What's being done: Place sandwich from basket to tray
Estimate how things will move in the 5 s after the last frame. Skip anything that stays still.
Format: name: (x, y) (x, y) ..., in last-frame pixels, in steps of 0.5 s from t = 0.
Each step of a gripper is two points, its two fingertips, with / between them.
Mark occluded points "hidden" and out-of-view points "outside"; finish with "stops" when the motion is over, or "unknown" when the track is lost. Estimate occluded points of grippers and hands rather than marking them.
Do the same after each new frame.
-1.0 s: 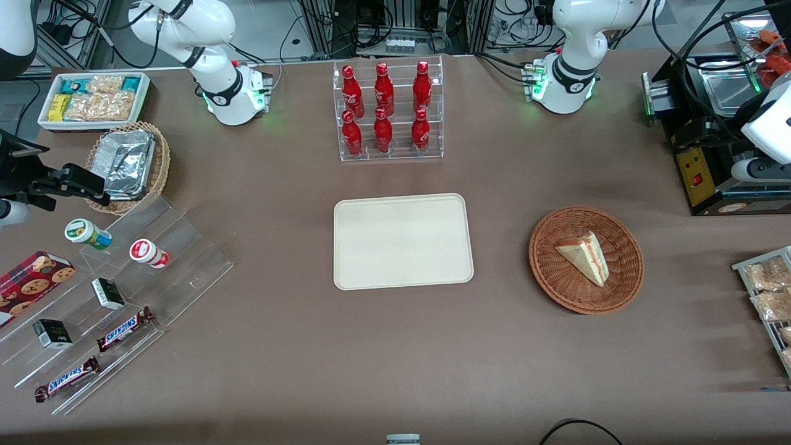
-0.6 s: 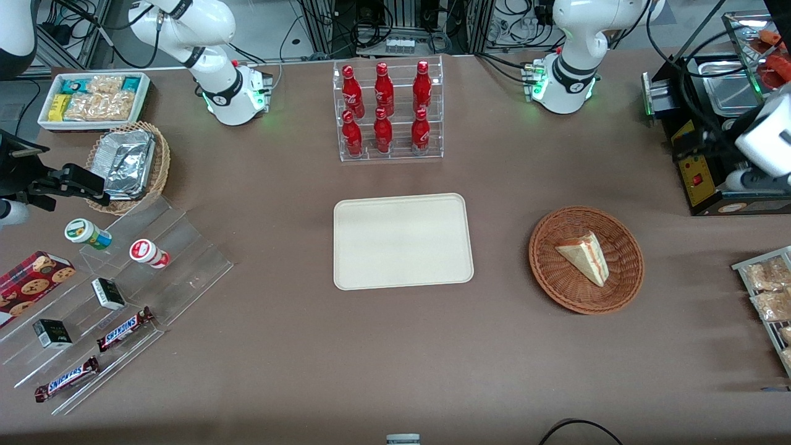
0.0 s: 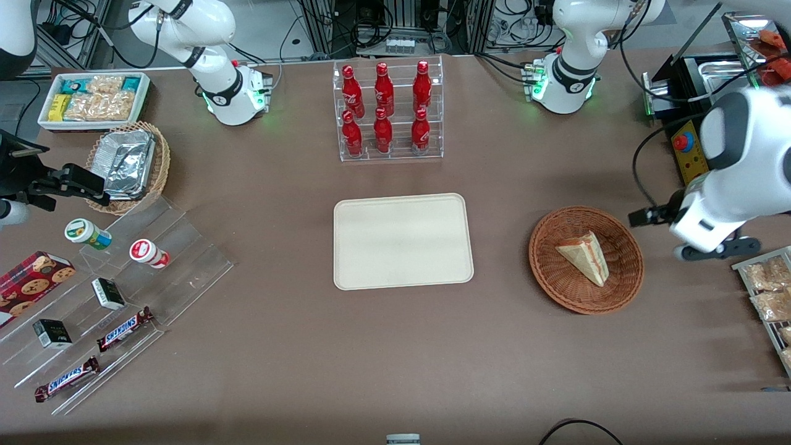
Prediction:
triangular sandwich: (586, 257) (586, 257) (586, 257) (586, 257) (586, 257) (593, 254) (585, 247) (518, 244) (445, 245) (418, 244) (409, 242)
gripper: (635, 222)/(678, 215) (599, 254)/(630, 235) (580, 258)/(606, 237) (578, 255)/(602, 234) (576, 255)/(594, 237) (585, 249)/(593, 242) (593, 235)/(598, 231) (505, 223)/(512, 221) (440, 223)/(446, 222) (411, 226)/(417, 226) (407, 227)/(413, 226)

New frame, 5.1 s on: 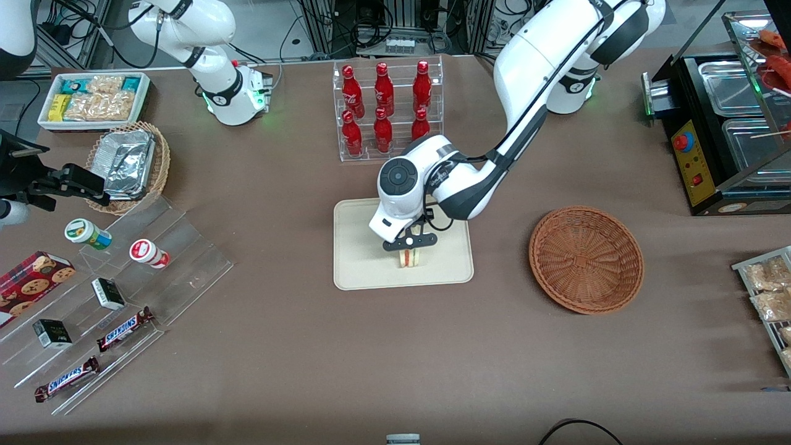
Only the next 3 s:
gripper: (405, 228)/(412, 227) (399, 226)/(410, 224) (392, 231)/(425, 225) (447, 234)/(485, 218) (516, 215)/(559, 199) (588, 185)/(638, 177) (660, 155)/(713, 155)

